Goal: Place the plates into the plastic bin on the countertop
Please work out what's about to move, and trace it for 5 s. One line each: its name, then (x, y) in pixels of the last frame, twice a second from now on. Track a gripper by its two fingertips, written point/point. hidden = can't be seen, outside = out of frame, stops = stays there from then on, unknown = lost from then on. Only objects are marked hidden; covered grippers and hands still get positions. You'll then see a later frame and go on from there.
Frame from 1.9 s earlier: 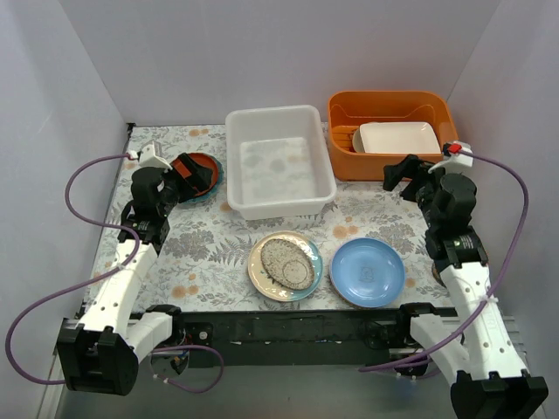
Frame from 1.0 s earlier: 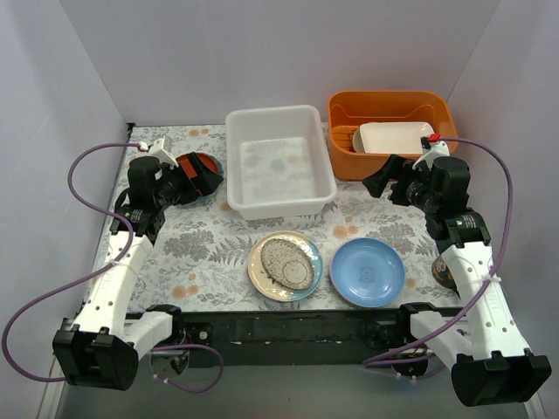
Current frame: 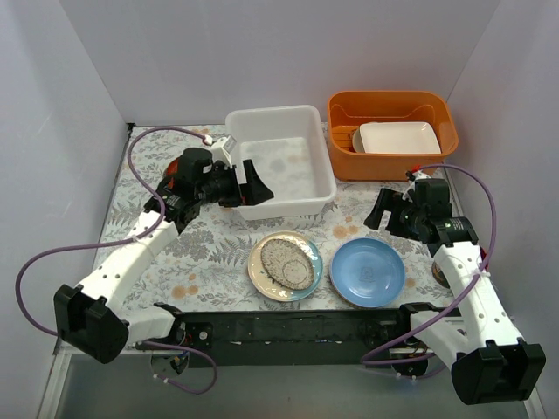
robot's left gripper: (249, 195)/(273, 194) (296, 212)/(321, 216) (328, 242)/(353, 252) (335, 254)/(357, 263) (333, 255)/(351, 262) (332, 259)/(349, 265) (333, 259)/(348, 265) (333, 259)/(346, 263) (331, 257)/(344, 262) (335, 253)/(346, 256) (333, 258)/(338, 259)
robot's right gripper: (366, 222)/(394, 229) (371, 237)/(399, 245) (372, 248)/(400, 257) (371, 251)/(399, 261) (369, 255)/(396, 264) (374, 252)/(402, 263) (381, 253)/(409, 266) (380, 258)/(401, 267) (380, 262)/(388, 265) (376, 269)/(382, 272) (375, 267)/(381, 270)

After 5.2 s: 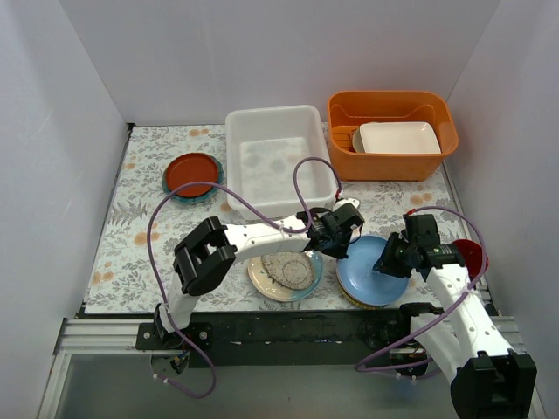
blue plate: (372, 271) (364, 265) (356, 263) (356, 262) (356, 262) (356, 262) (356, 262) (355, 262) (355, 261) (353, 258) (352, 248)
robot's left gripper: (340, 253)/(341, 253) (332, 249)/(334, 250) (321, 246)/(323, 247) (321, 247)/(323, 247) (322, 247)/(323, 247) (321, 247)/(323, 247) (321, 247)/(323, 247) (318, 246)/(324, 247) (320, 246)/(321, 247) (317, 244)/(319, 244) (308, 243)/(322, 246)
robot's right gripper: (375, 267)/(380, 269) (379, 254)/(389, 259) (388, 260)/(396, 263) (384, 275)/(386, 276) (381, 259)/(393, 264) (379, 249)/(393, 253) (388, 251)/(388, 251) (388, 248)/(388, 248) (382, 252)/(393, 255) (384, 257)/(384, 257) (387, 248)/(387, 248)

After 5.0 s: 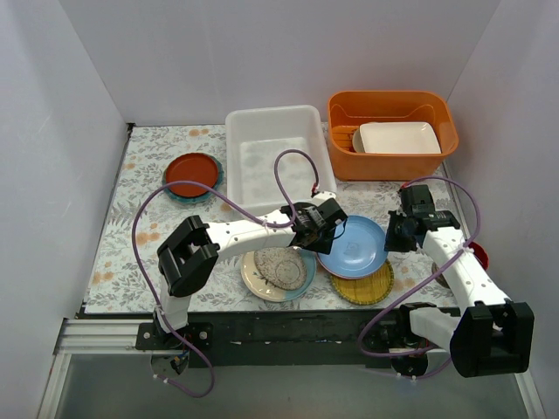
blue plate: (352, 247) (353, 244) (353, 241) (347, 238) (345, 236) (342, 236) (337, 237) (337, 240) (339, 241) (333, 230) (317, 204)
robot's left gripper: (307, 243)/(322, 247) (304, 243)/(324, 248) (304, 229)/(326, 231) (301, 226)/(322, 226) (310, 229)/(320, 229) (311, 226)/(312, 226) (306, 228)/(308, 228) (306, 229)/(308, 229) (309, 230)/(311, 230) (304, 219)/(306, 219) (290, 199)/(291, 198)
robot's right gripper: (387, 248)/(387, 248) (389, 245)/(389, 245) (390, 242)/(390, 242) (384, 239)/(384, 239) (378, 239)/(378, 239) (376, 239)/(376, 239) (369, 243)/(369, 243) (368, 242)/(370, 243) (356, 232)/(378, 239) stops

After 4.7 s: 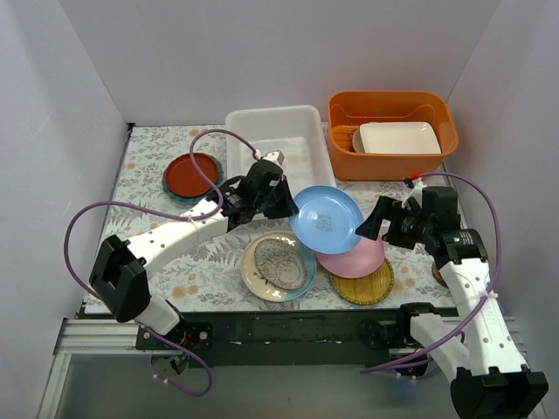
blue plate: (327, 219) (307, 190) (297, 168) (293, 156) (285, 151) (284, 153) (283, 164) (288, 168) (288, 178) (287, 183) (286, 183)
robot's left gripper: (296, 210)/(298, 210) (278, 185)/(279, 185) (268, 165)/(270, 164) (263, 155)/(264, 154) (256, 151)/(257, 150) (255, 154)/(257, 153) (255, 164)/(256, 163) (262, 166)/(263, 166) (262, 176)/(263, 175) (254, 180)/(265, 178) (251, 178)/(273, 173)
robot's right gripper: (357, 230)/(382, 236) (357, 231)/(381, 236) (357, 232)/(381, 237) (357, 236)/(382, 241) (357, 238)/(382, 242) (355, 242)/(379, 247) (354, 244)/(378, 249) stops

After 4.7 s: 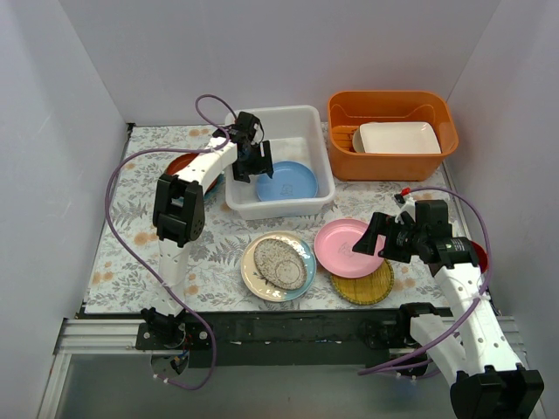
robot's left gripper: (249, 181)/(270, 177) (257, 174)/(282, 167) (268, 153)/(293, 142) (279, 189)/(304, 177) (278, 213)/(303, 202) (281, 224)/(306, 213) (283, 225)/(307, 213) (282, 232)/(306, 220) (281, 233)/(305, 222) stops
robot's right gripper: (354, 248)/(378, 253) (354, 248)/(378, 253) (356, 249)/(380, 254) (361, 249)/(387, 256) (363, 260)/(390, 268) (359, 261)/(385, 273) (365, 257)/(385, 273) (364, 262)/(379, 277) (366, 268)/(372, 274) (369, 270)/(369, 270) (370, 269)/(370, 269)

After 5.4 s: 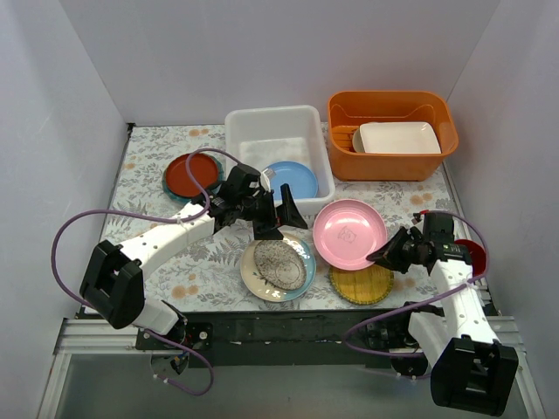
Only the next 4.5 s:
pink plate: (349, 234) (346, 237) (343, 235) (342, 235) (341, 235) (341, 233) (341, 230) (341, 222) (330, 200) (307, 172)
robot's left gripper: (284, 237)/(307, 226) (292, 237)/(315, 227) (298, 240)/(320, 231) (307, 240)/(318, 235) (313, 237)/(315, 236) (313, 237)/(315, 236) (314, 235)/(316, 234) (315, 223)/(317, 223) (307, 207)/(310, 207) (281, 181)/(284, 180)
robot's right gripper: (369, 258)/(369, 258) (366, 260)/(366, 260) (363, 258)/(363, 258) (361, 258)/(361, 258) (361, 257)/(361, 257) (357, 252)/(361, 258) (353, 248)/(366, 260) stops

